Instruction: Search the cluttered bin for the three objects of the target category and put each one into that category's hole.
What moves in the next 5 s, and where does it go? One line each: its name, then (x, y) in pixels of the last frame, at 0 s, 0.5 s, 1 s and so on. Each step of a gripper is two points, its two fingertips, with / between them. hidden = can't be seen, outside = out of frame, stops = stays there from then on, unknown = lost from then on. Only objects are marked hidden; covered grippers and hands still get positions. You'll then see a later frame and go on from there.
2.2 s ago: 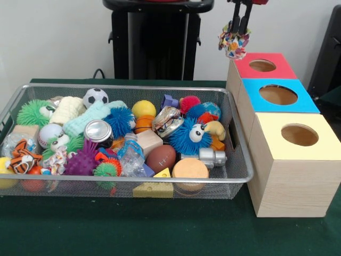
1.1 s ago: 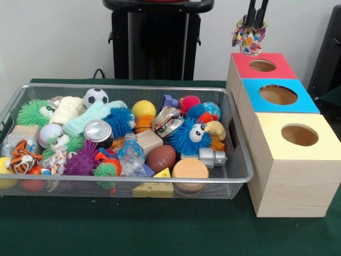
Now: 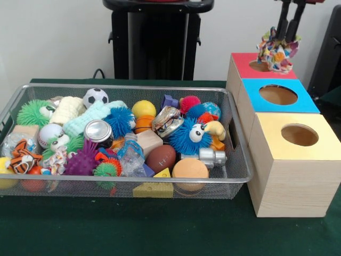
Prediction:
colorful crumpled paper ball: (278, 50) (281, 63) (281, 67) (292, 65) (308, 61) (284, 78) (264, 91) (273, 91) (289, 90) (301, 92) (286, 98)
gripper: (277, 34)/(277, 34) (285, 51)/(285, 51) (280, 58)/(280, 58) (293, 53)/(293, 53) (317, 44)/(317, 44) (289, 63)/(289, 63) (265, 79)/(265, 79) (269, 78)/(269, 78) (292, 78)/(292, 78) (307, 79)/(307, 79) (287, 87)/(287, 87)

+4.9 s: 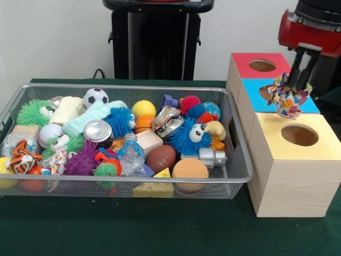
colorful crumpled paper ball: (289, 96) (280, 104) (295, 103) (311, 98) (305, 105) (297, 111) (291, 113) (291, 108) (297, 105) (313, 105) (300, 115)
gripper: (294, 84)/(294, 84) (282, 93)/(282, 93) (296, 92)/(296, 92) (317, 84)/(317, 84) (313, 89)/(313, 89) (303, 102)/(303, 102) (288, 103)/(288, 103) (291, 97)/(291, 97) (299, 93)/(299, 93) (317, 91)/(317, 91) (307, 98)/(307, 98)

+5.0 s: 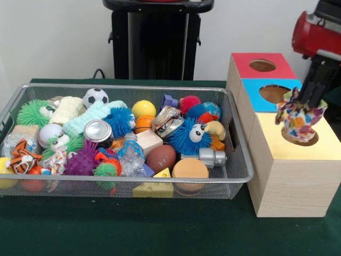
colorful crumpled paper ball: (300, 115) (278, 132) (279, 132) (304, 127) (313, 122) (304, 117) (294, 108) (296, 108) (301, 111) (297, 115) (297, 117)
gripper: (305, 99)/(305, 99) (280, 119)/(280, 119) (282, 121)/(282, 121) (308, 115)/(308, 115) (318, 109)/(318, 109) (307, 104)/(307, 104) (294, 96)/(294, 96) (298, 96)/(298, 96) (304, 99)/(304, 99) (300, 103)/(300, 103) (299, 105)/(299, 105)

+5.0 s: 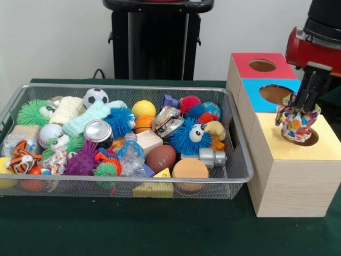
colorful crumpled paper ball: (297, 117) (304, 121) (303, 124) (302, 121) (312, 112) (311, 111) (306, 109) (296, 105) stops
gripper: (299, 105)/(299, 105) (307, 107)/(307, 107) (307, 112)/(307, 112) (305, 108)/(305, 108) (313, 99)/(313, 99) (316, 99)/(316, 99) (309, 96)/(309, 96) (297, 93)/(297, 93) stops

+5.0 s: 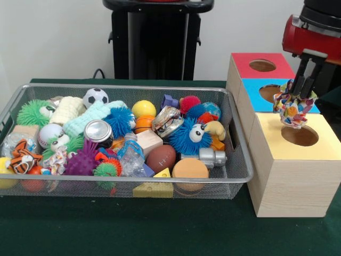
colorful crumpled paper ball: (294, 104) (295, 105) (297, 109) (299, 117) (300, 125) (300, 131) (300, 132) (299, 130) stops
gripper: (296, 92)/(296, 92) (297, 93)/(297, 93) (299, 97)/(299, 97) (302, 105)/(302, 105) (303, 115)/(303, 115) (306, 136)/(306, 136) (305, 138)/(305, 138) (318, 139)/(299, 135) (320, 138)/(295, 132) (328, 124)/(301, 118) outside/(337, 82)

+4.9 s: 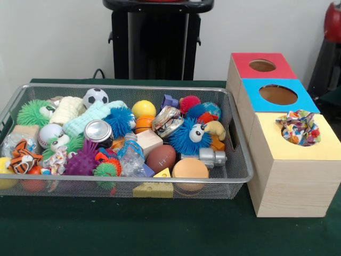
gripper: outside/(327, 90) outside/(329, 76) (331, 89)/(302, 83) (336, 89)/(306, 84) (339, 89)/(309, 85) (337, 87)/(308, 83) (309, 82)/(282, 77) (303, 82)/(276, 78) (306, 83)/(279, 79) (301, 80)/(301, 80) (301, 80)/(301, 80)

